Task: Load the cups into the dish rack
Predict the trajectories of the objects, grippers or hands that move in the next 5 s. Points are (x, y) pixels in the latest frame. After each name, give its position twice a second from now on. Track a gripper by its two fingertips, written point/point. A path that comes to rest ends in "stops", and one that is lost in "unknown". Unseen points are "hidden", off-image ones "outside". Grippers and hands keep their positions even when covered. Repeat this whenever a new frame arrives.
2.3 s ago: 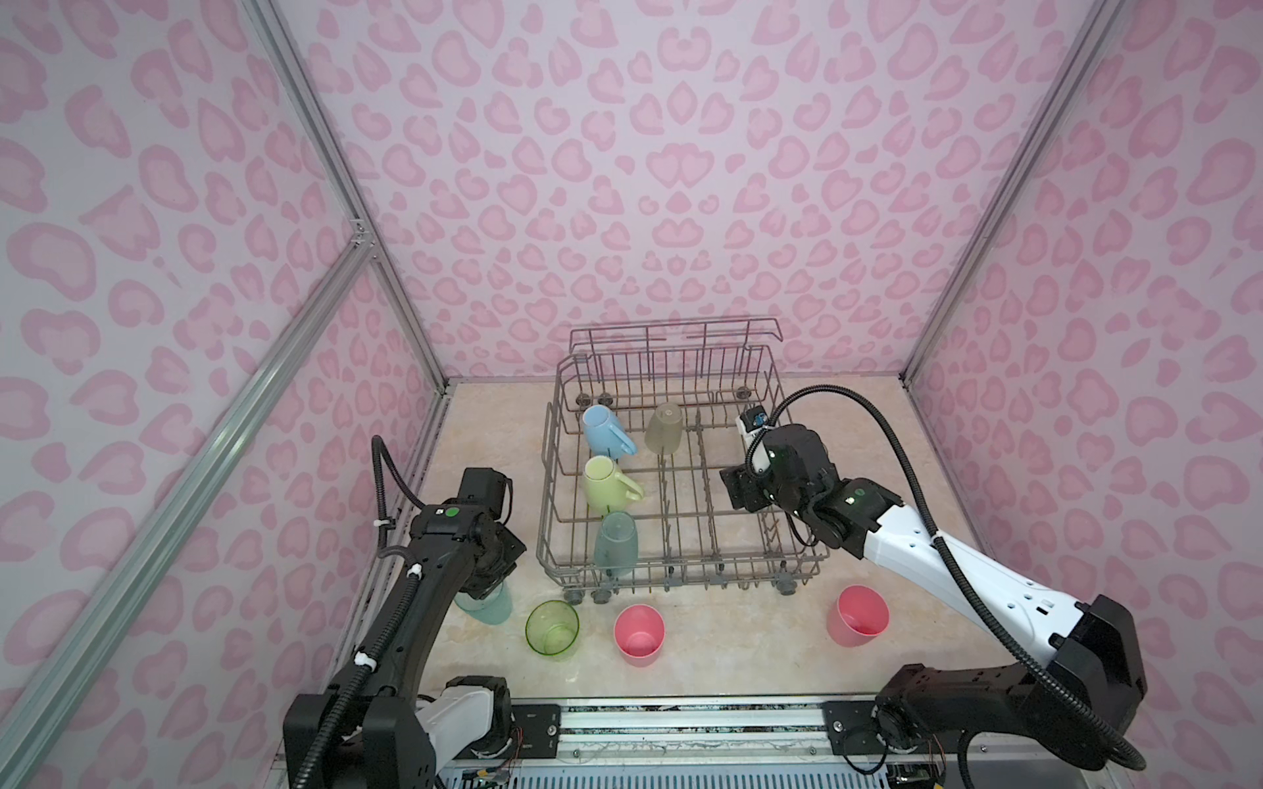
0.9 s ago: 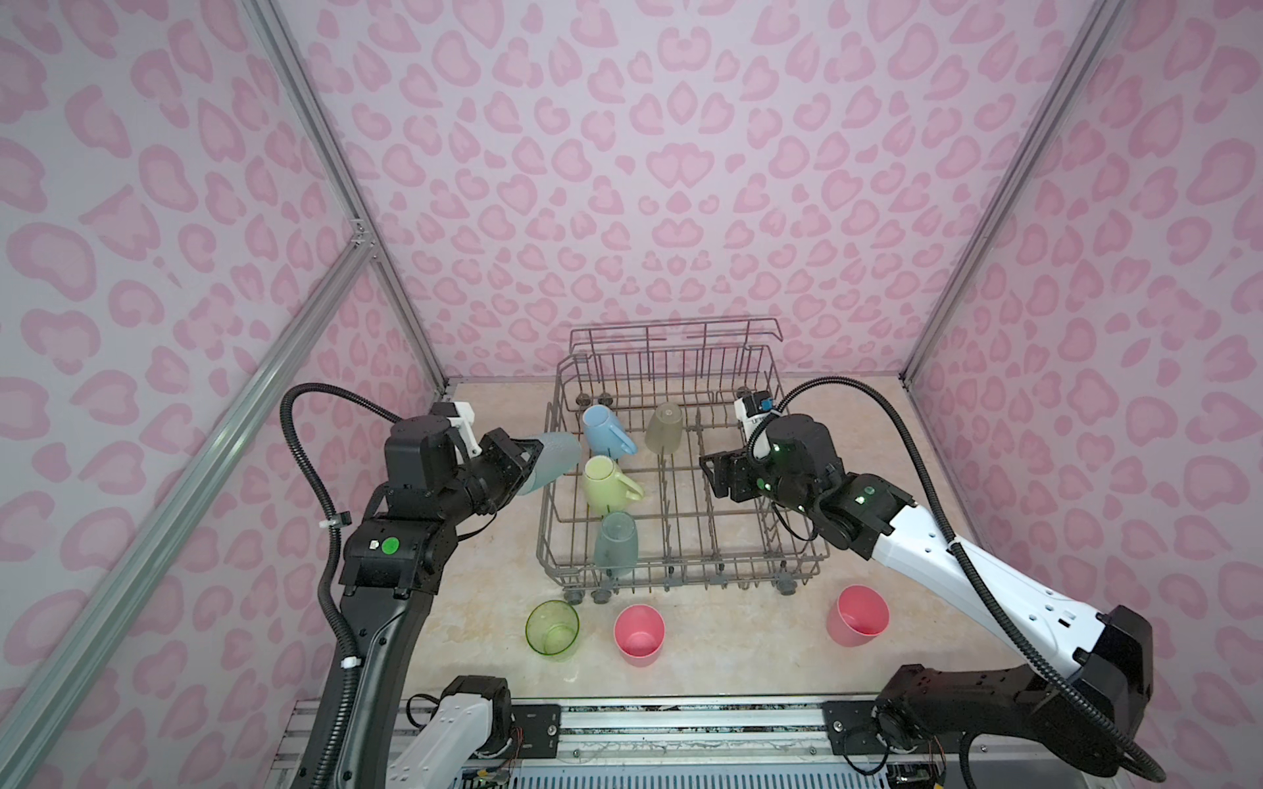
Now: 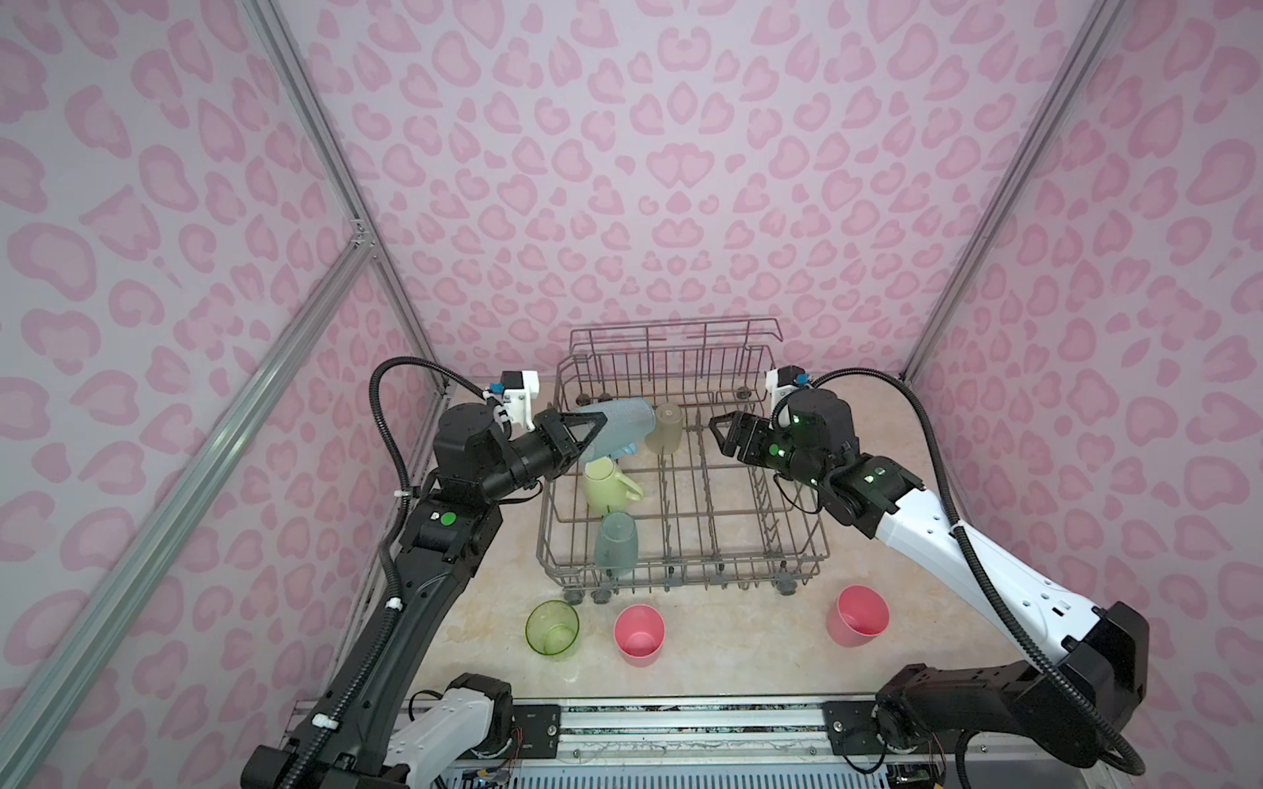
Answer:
translucent blue cup: (616, 428) (649, 410) (677, 402) (692, 400) (704, 400) (714, 401) (723, 402) (732, 404) (729, 406) (718, 408) hidden
robot's left gripper: (604, 419)/(605, 417) (637, 401)/(638, 400) (666, 395)/(667, 394) (689, 396)/(690, 395) (704, 398)/(705, 397) (703, 399)/(711, 395) (687, 403)/(711, 394) (620, 425)/(667, 418) (563, 431)/(618, 433) (558, 451)/(611, 459) (554, 453)/(607, 456)
robot's right gripper: (711, 422)/(746, 431) (729, 382)/(750, 407) (735, 363)/(745, 395) (729, 363)/(733, 398) (726, 367)/(728, 399) (731, 370)/(734, 394) (747, 374)/(757, 396) (753, 370)/(776, 386) (727, 366)/(758, 372) (709, 375)/(740, 375) (695, 367)/(724, 364)

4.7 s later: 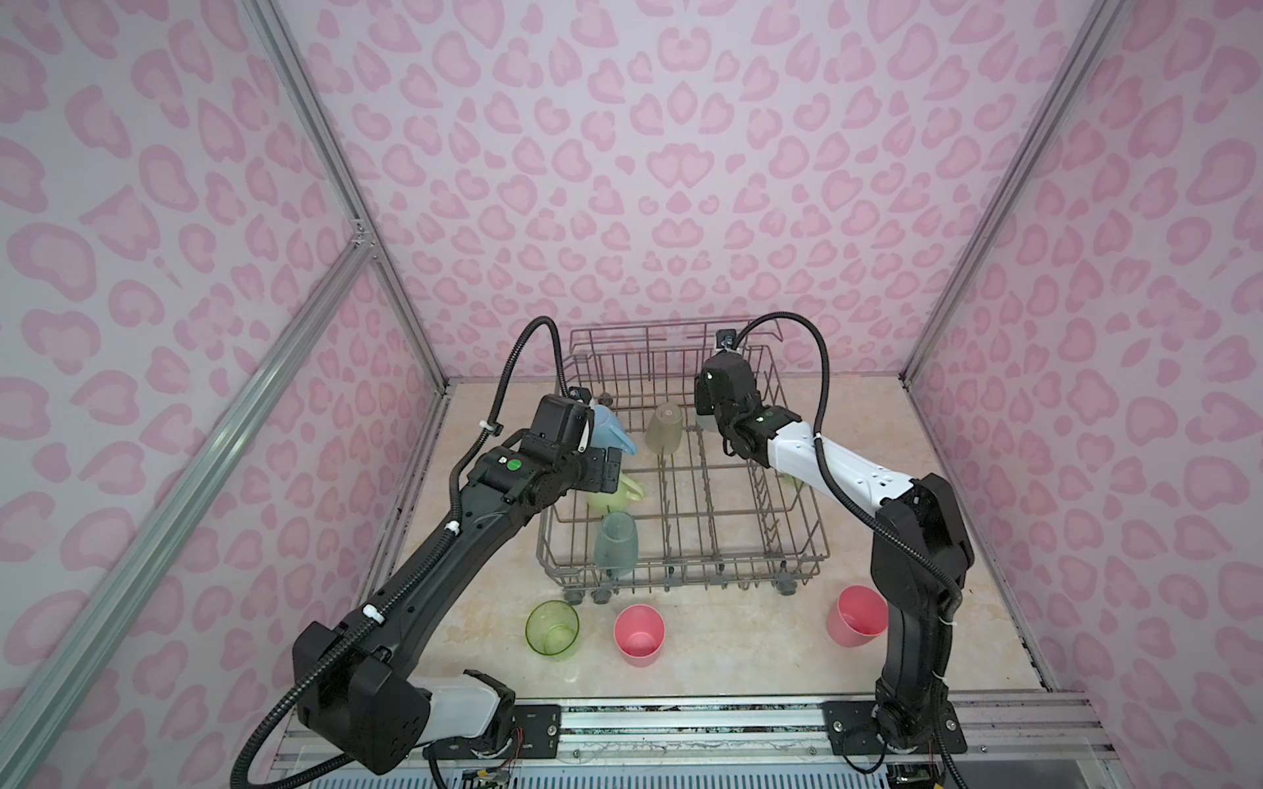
robot's left gripper: (562, 455)/(615, 463) (554, 454)/(606, 454) (551, 453)/(603, 452) (547, 451)/(599, 450) (543, 451)/(596, 449) (536, 451)/(589, 447) (513, 472)/(563, 458) (498, 560)/(538, 541) (500, 619)/(535, 600) (516, 645)/(543, 629) (532, 645)/(542, 639)
robot's right gripper: (704, 376)/(733, 374) (691, 374)/(719, 371) (690, 391)/(718, 387) (690, 400)/(718, 397) (685, 387)/(728, 383) (714, 395)/(758, 390) (740, 431)/(784, 425) (741, 451)/(783, 444) (744, 454)/(784, 449) (719, 460)/(757, 449) (673, 509)/(703, 475)

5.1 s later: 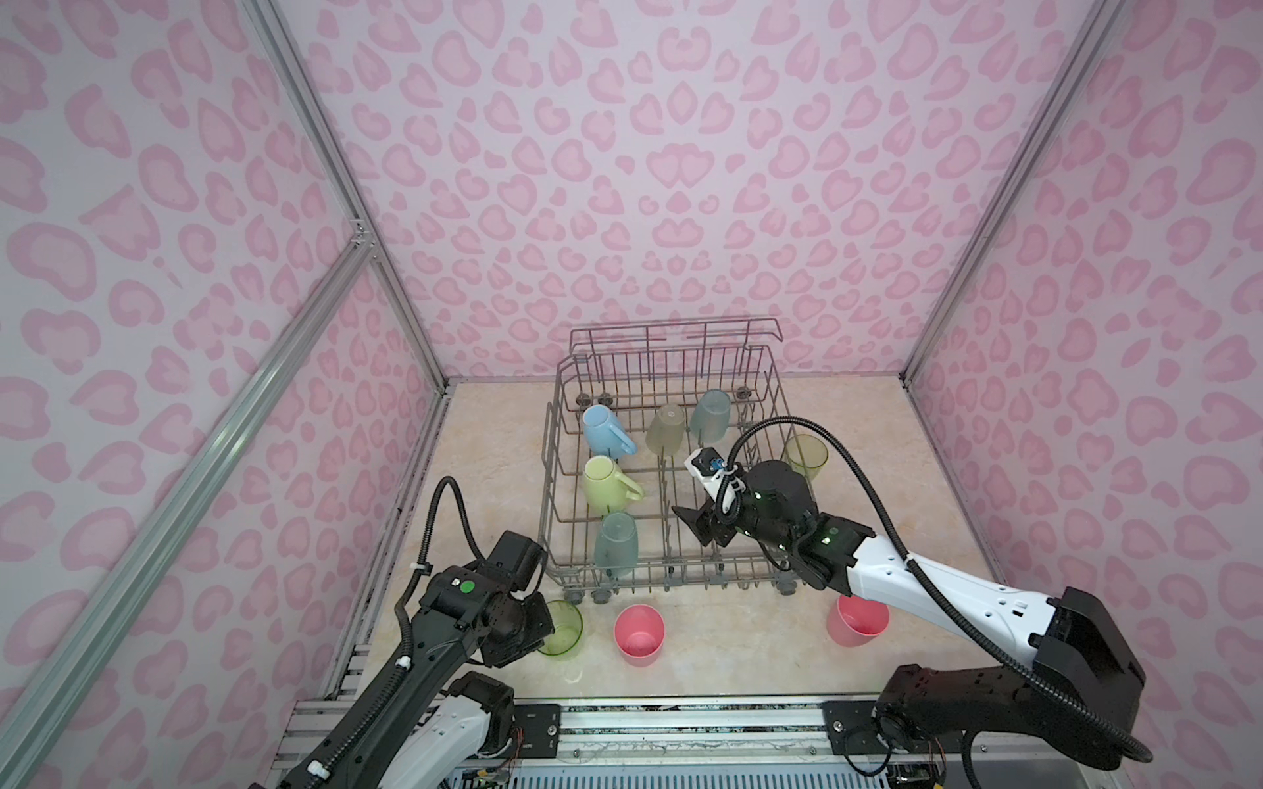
translucent green cup: (556, 631) (554, 623) (552, 616) (553, 604) (569, 580) (609, 507) (642, 454) (672, 410) (702, 366) (716, 354) (720, 355)
robot's left gripper: (534, 644)/(540, 641) (533, 642)/(536, 640) (528, 635)/(531, 634) (530, 616)/(532, 615) (538, 590)/(541, 589) (583, 515)/(586, 514) (634, 431)/(637, 430) (657, 384)/(660, 384) (683, 358)/(685, 358) (695, 353)/(696, 353) (699, 354)/(701, 354)
robot's right gripper: (674, 508)/(704, 474) (678, 506)/(709, 472) (681, 502)/(713, 469) (682, 501)/(715, 468) (685, 500)/(718, 468) (703, 445)/(745, 428) (739, 410)/(780, 416) (747, 369)/(765, 398) (746, 332)/(745, 369) (738, 325)/(732, 365) (729, 324)/(723, 358)

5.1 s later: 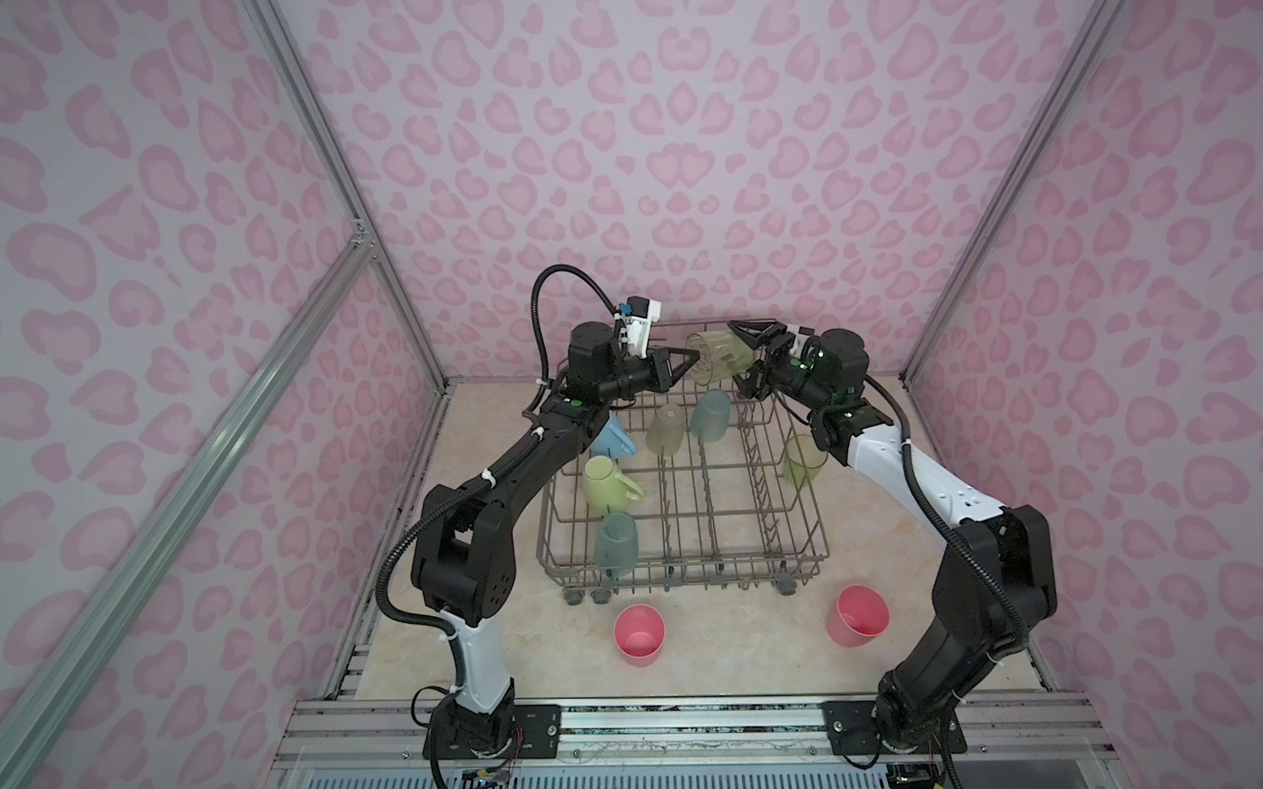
translucent green cup: (720, 355) (722, 359) (728, 369) (742, 377) (755, 394) (763, 408) hidden hidden hidden hidden hidden
robot's left gripper: (699, 355)/(701, 355) (685, 353)/(699, 353) (665, 366)/(688, 364) (623, 388)/(663, 384) (585, 406)/(633, 406) (571, 423)/(621, 427) stops
robot's right gripper: (728, 325)/(723, 357) (730, 329)/(728, 360) (739, 338)/(740, 366) (753, 344)/(763, 369) (761, 358)/(782, 378) (766, 381)/(798, 391) (751, 380)/(785, 384) (743, 373)/(776, 376) (741, 381)/(773, 383) (736, 394)/(767, 396) (733, 401)/(768, 404)

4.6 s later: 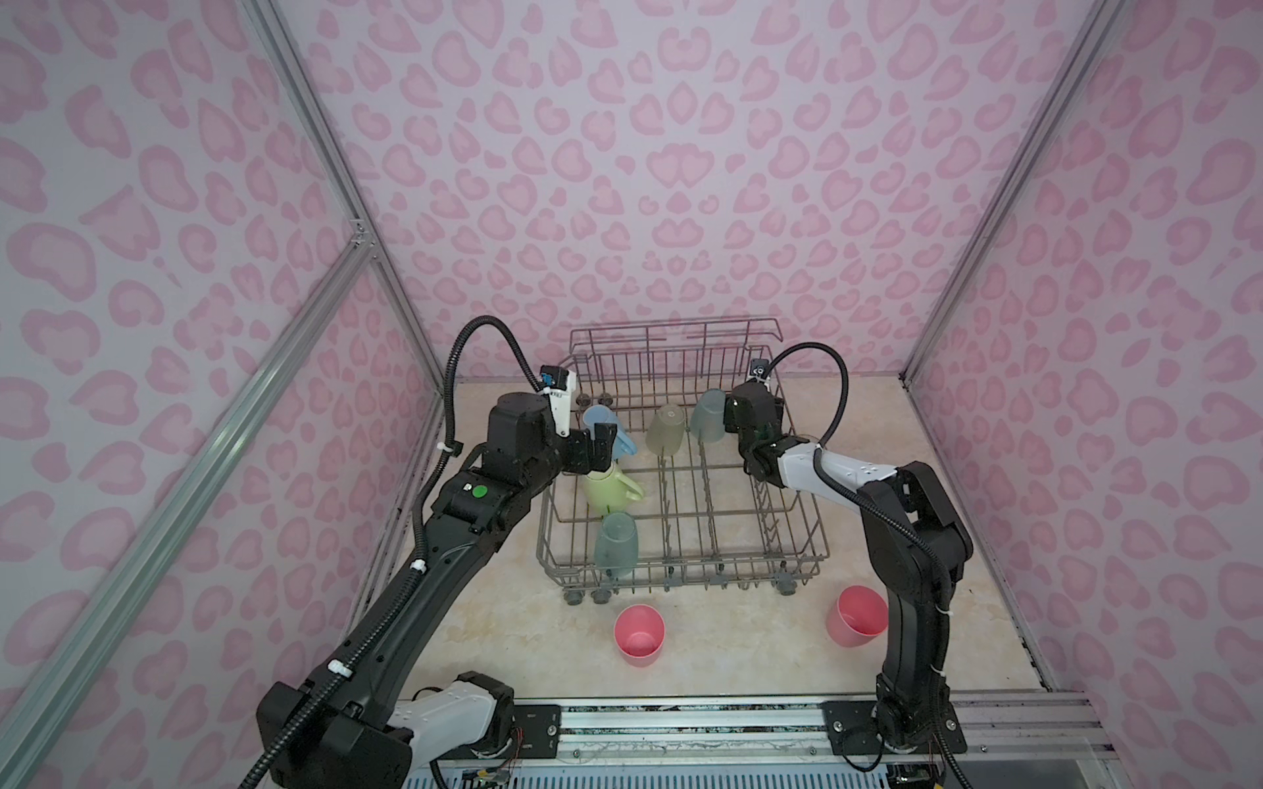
translucent yellow-green cup: (803, 460) (803, 460) hidden (803, 460) (803, 460) (803, 460) (802, 460) (801, 460) (807, 455) (822, 442) (840, 420)
robot's left gripper: (565, 421)/(615, 428) (564, 421)/(615, 428) (566, 422)/(616, 429) (566, 423)/(617, 429) (568, 423)/(618, 430) (570, 424)/(620, 431) (606, 437)/(650, 458) (618, 441)/(660, 467) stops
robot's right gripper: (736, 395)/(767, 398) (732, 402)/(769, 405) (738, 380)/(782, 385) (806, 358)/(846, 372) (841, 417)/(870, 434) (819, 451)/(840, 463) (815, 462)/(830, 470) (817, 464)/(824, 468) (823, 462)/(824, 463) (836, 453)/(837, 454) (864, 435)/(865, 436)

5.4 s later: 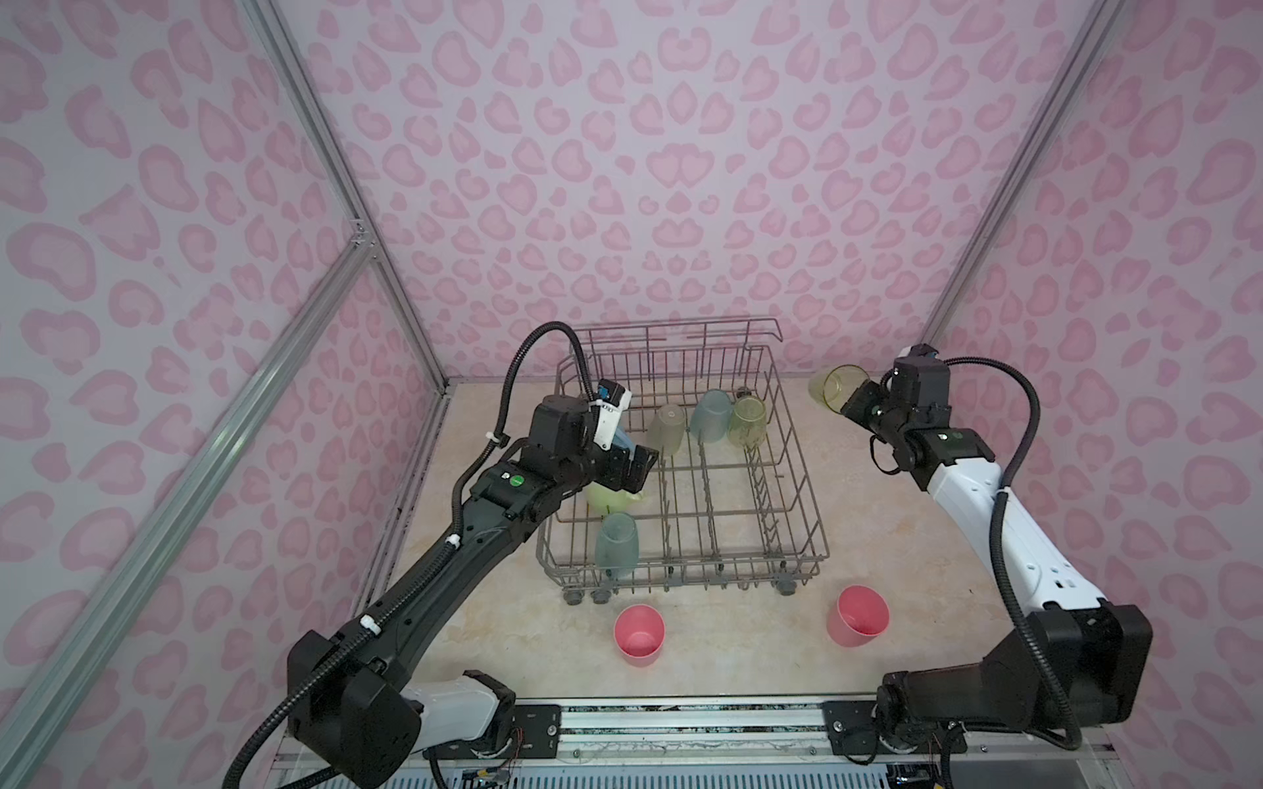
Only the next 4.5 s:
translucent yellow-green cup: (839, 389) (775, 377) (726, 391) (699, 401) (691, 401) (691, 400) (684, 397) (671, 391) (676, 404) (714, 418)
robot's left gripper: (612, 436)/(657, 455) (619, 411)/(664, 404) (644, 408)/(674, 373) (662, 411)/(683, 366) (679, 409)/(695, 367) (683, 404)/(695, 368) (675, 398)/(687, 363) (657, 390)/(675, 361) (661, 395)/(693, 382) (702, 407)/(738, 412)
robot's right gripper: (858, 396)/(859, 397) (802, 374)/(803, 374) (744, 386)/(745, 385) (718, 389)/(720, 388) (707, 388)/(707, 387) (708, 386)/(709, 385) (703, 391)/(718, 382) (728, 387)/(750, 382) (797, 398)/(818, 407) (821, 419)/(835, 435)

